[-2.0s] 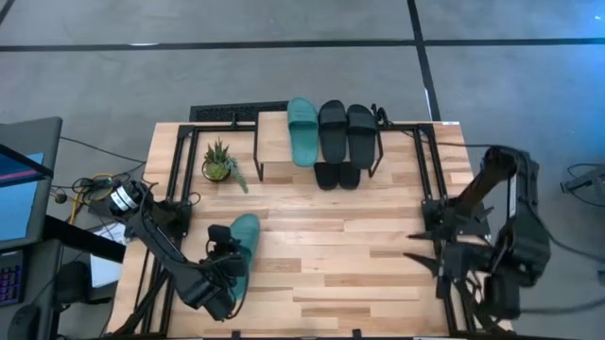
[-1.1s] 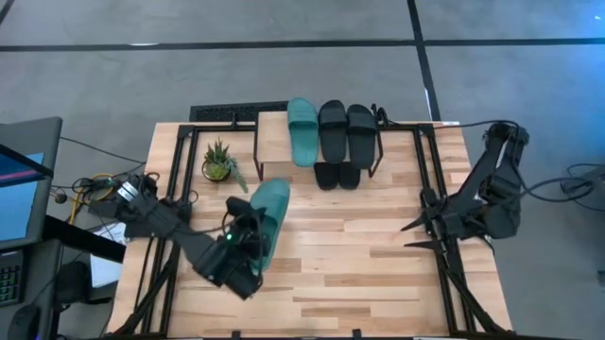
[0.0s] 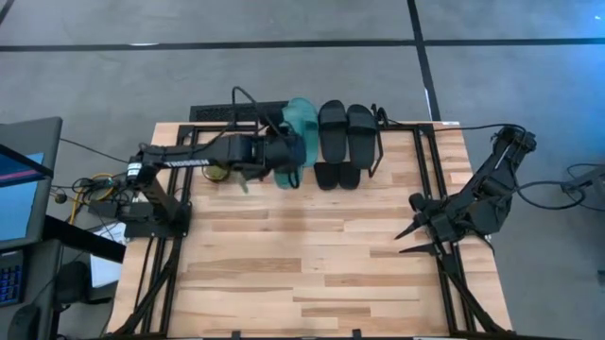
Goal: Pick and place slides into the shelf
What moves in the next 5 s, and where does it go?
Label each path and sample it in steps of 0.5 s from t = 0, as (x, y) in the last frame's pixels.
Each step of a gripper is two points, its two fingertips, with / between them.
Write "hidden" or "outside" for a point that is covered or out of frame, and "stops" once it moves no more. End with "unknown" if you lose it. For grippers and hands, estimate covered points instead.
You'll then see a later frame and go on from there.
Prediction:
teal slide sandal: (290, 148) (286, 138) (282, 128) (277, 125) (273, 125) (270, 127) (270, 129) (273, 128) stops
robot's left gripper: (287, 126)/(287, 126) (279, 108)/(279, 108) (278, 106)/(278, 106) (276, 103)/(276, 103) (271, 103)/(271, 103) (271, 106)/(271, 106) (275, 114)/(275, 114) (283, 112)/(283, 112) (286, 115)/(286, 115) stops

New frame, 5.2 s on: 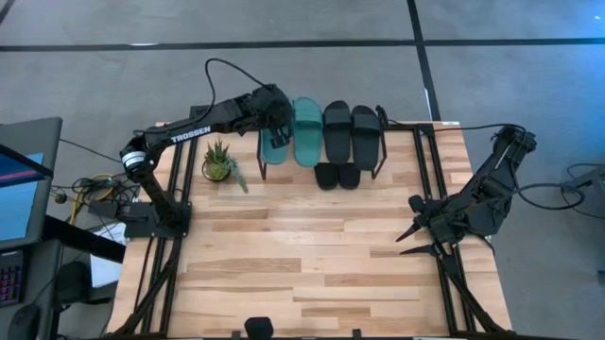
robot's left gripper: (287, 117)/(287, 117) (290, 114)/(290, 114) (284, 112)/(284, 112) (280, 106)/(280, 106) (281, 107)/(281, 107) (279, 111)/(279, 111) (280, 115)/(280, 115) (279, 120)/(279, 120) (278, 122)/(278, 122) (278, 120)/(278, 120) (277, 117)/(278, 122)

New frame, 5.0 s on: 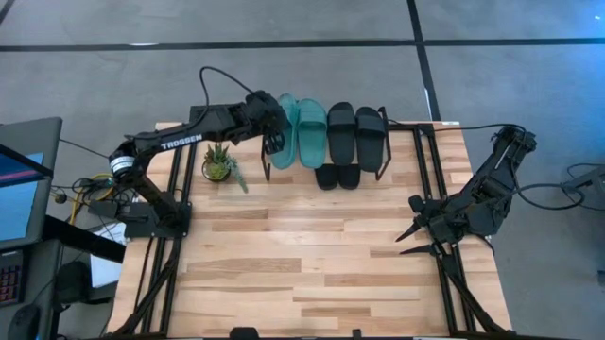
robot's left gripper: (277, 117)/(278, 122) (279, 114)/(281, 120) (288, 114)/(289, 119) (289, 114)/(290, 117) (298, 112)/(298, 113) (299, 112)/(299, 112) (298, 116)/(298, 116) (296, 119)/(296, 119) (296, 121)/(296, 121) stops

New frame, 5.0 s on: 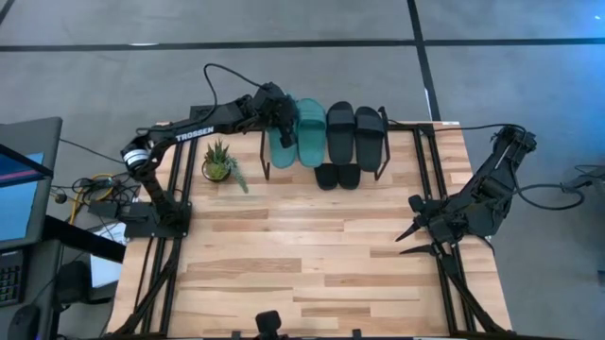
robot's left gripper: (297, 125)/(297, 125) (298, 125)/(298, 125) (303, 122)/(303, 122) (299, 112)/(299, 112) (292, 112)/(292, 112) (260, 129)/(260, 129) (222, 146)/(222, 146) (223, 173)/(223, 173) (235, 195)/(235, 195) (227, 212)/(227, 212) (235, 210)/(235, 210)
robot's right gripper: (398, 253)/(394, 243) (398, 253)/(394, 243) (399, 253)/(394, 243) (399, 253)/(394, 244) (397, 252)/(393, 242) (397, 245)/(393, 234) (399, 237)/(395, 227) (415, 244)/(409, 234) (415, 247)/(409, 237) (421, 254)/(413, 245) (421, 254)/(413, 245)

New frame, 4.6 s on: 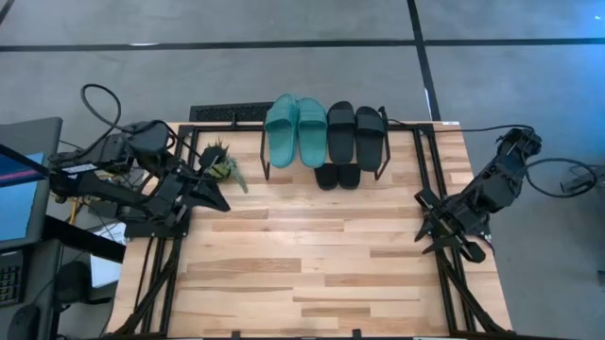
robot's left gripper: (228, 210)/(228, 210) (235, 208)/(235, 208) (250, 183)/(250, 183) (248, 173)/(248, 173) (234, 182)/(234, 182) (238, 184)/(238, 184) (240, 199)/(240, 199) (243, 207)/(243, 207) (236, 207)/(236, 207) stops
robot's right gripper: (421, 254)/(413, 245) (422, 254)/(415, 245) (419, 252)/(411, 243) (395, 203)/(393, 193) (407, 195)/(406, 185) (401, 196)/(400, 187) (393, 202)/(392, 193) (394, 213)/(391, 204) (391, 214)/(389, 206) (391, 226)/(387, 217) (389, 223)/(385, 215)

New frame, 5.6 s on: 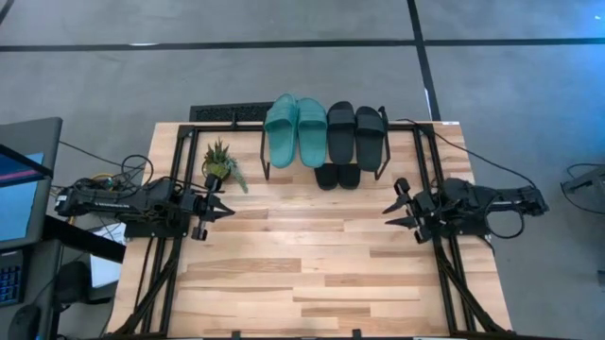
robot's left gripper: (235, 213)/(235, 213) (232, 214)/(232, 214) (227, 214)/(227, 214) (229, 204)/(229, 204) (239, 199)/(239, 199) (242, 207)/(242, 207) stops

